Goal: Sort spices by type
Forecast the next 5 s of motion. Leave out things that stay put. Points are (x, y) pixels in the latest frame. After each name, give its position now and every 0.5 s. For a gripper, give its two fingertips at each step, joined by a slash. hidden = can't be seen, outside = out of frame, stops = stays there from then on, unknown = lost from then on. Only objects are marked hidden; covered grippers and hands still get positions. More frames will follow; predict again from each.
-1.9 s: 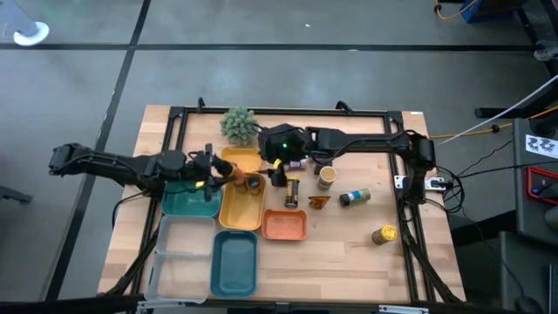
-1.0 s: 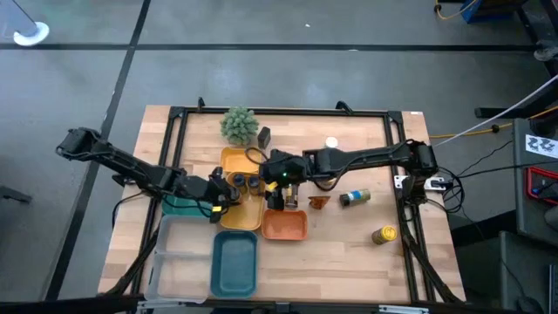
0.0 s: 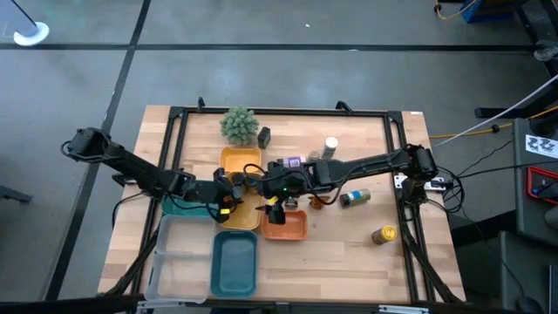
robot's left gripper: (242, 192)/(243, 201) (242, 190)/(244, 203) (242, 190)/(243, 204) (241, 190)/(242, 204) (236, 187)/(237, 201) (234, 184)/(234, 198) stops
robot's right gripper: (256, 208)/(256, 189) (256, 208)/(256, 189) (260, 209)/(260, 191) (267, 197)/(276, 183) (274, 191)/(287, 180) (282, 189)/(297, 182) (283, 190)/(298, 184) (284, 194)/(299, 187) (284, 197)/(297, 191) (286, 197)/(294, 192) (280, 194)/(288, 188)

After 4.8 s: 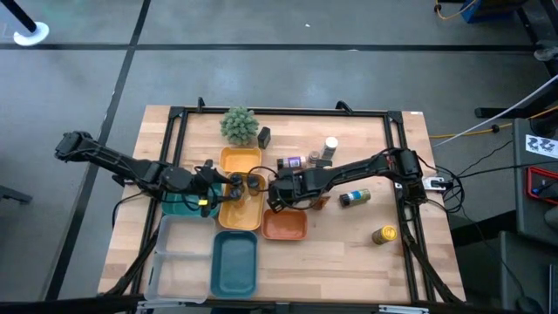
dark spice jar with yellow cap: hidden hidden (247, 175) (238, 177) (231, 178) (229, 179) (228, 179) (227, 179) (226, 179) (223, 178) (214, 178)
robot's left gripper: (234, 183)/(234, 198) (232, 180)/(231, 195) (231, 174)/(230, 190) (231, 170)/(230, 186) (229, 171)/(227, 188) (227, 168)/(226, 186) (229, 171)/(227, 190) (227, 173)/(226, 185) (227, 173)/(226, 185) (225, 172)/(223, 185) (214, 170)/(212, 181)
robot's right gripper: (281, 196)/(289, 191) (275, 190)/(283, 184) (248, 180)/(255, 171) (234, 179)/(239, 168) (232, 184)/(234, 172) (230, 184)/(232, 171) (227, 184)/(229, 170) (227, 184)/(229, 170) (227, 183)/(229, 170) (231, 187)/(235, 166) (242, 190)/(245, 170)

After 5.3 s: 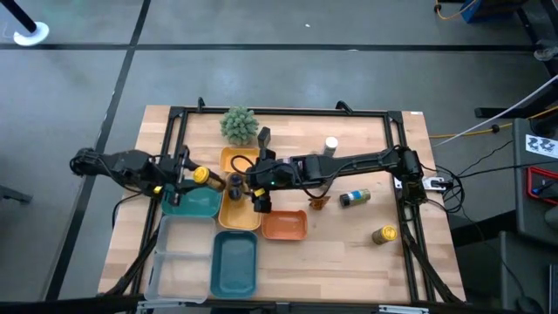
dark spice jar with yellow cap: (209, 179) (208, 183) (208, 186) (209, 188) (212, 190) (214, 192) stops
robot's left gripper: (210, 172)/(208, 183) (209, 177)/(207, 187) (209, 179)/(207, 188) (213, 182)/(212, 192) (215, 185)/(214, 194) (216, 186)/(216, 195) (216, 187)/(217, 197) stops

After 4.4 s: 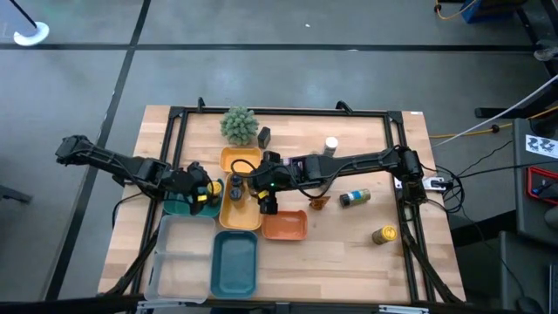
robot's left gripper: (216, 187)/(217, 197) (215, 186)/(217, 199) (214, 192)/(215, 205) (214, 193)/(214, 205) (211, 198)/(212, 209) (213, 190)/(214, 203) (215, 192)/(216, 204) (216, 189)/(217, 201) (216, 182)/(217, 194) (219, 175)/(220, 189) (220, 172)/(221, 186)
robot's right gripper: (252, 194)/(254, 174) (252, 194)/(254, 174) (252, 194)/(254, 174) (252, 194)/(254, 174) (252, 194)/(254, 174) (253, 194)/(254, 174) (253, 194)/(255, 174) (253, 194)/(255, 174) (261, 192)/(263, 173) (271, 188)/(273, 169) (271, 181)/(274, 162)

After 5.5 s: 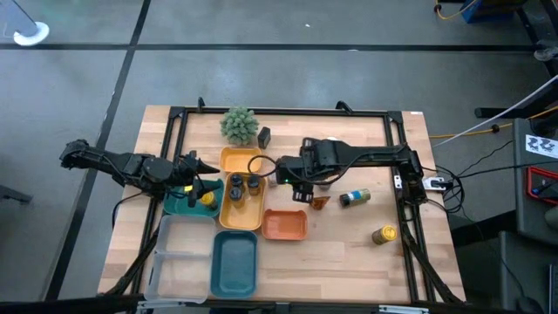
reddish-brown spice packet: (319, 202) hidden hidden hidden hidden (319, 202) hidden hidden hidden hidden (255, 209)
robot's right gripper: (299, 181)/(303, 161) (305, 204)/(310, 183) (310, 227)/(320, 207) (298, 226)/(308, 208) (301, 214)/(307, 196) (313, 207)/(317, 189) (323, 206)/(326, 189) (323, 203)/(323, 200) (323, 203)/(323, 203) (313, 203)/(313, 203) (278, 202)/(278, 202)

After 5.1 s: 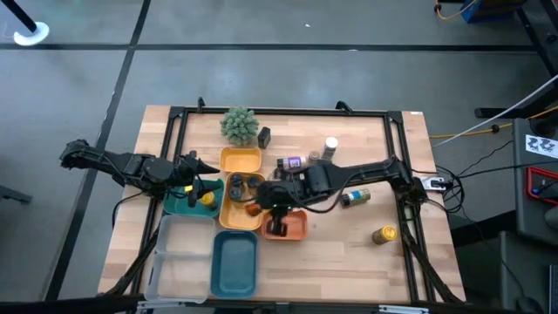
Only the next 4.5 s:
reddish-brown spice packet: (255, 209) (228, 233) (202, 256) (196, 262) (197, 262) (198, 265) (197, 264) (193, 265) (172, 274) (172, 274)
robot's right gripper: (266, 208)/(266, 208) (224, 237)/(224, 236) (208, 256)/(208, 256) (205, 260)/(205, 260) (206, 261)/(206, 260) (206, 265)/(206, 264) (206, 265)/(206, 264) (205, 265)/(204, 261) (204, 266)/(203, 259) (220, 246)/(219, 239)

